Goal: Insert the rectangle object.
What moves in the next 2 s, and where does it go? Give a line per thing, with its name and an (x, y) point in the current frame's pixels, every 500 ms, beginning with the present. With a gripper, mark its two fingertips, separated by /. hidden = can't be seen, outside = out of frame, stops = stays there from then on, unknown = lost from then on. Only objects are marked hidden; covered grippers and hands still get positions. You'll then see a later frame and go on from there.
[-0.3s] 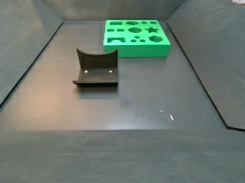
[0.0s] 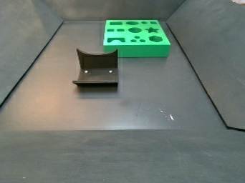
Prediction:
blue rectangular block: hidden (119, 0) (116, 8) (116, 12) (115, 15)
robot gripper: outside outside (109, 3)/(124, 4) (108, 11)/(123, 11) (108, 15)/(123, 16)

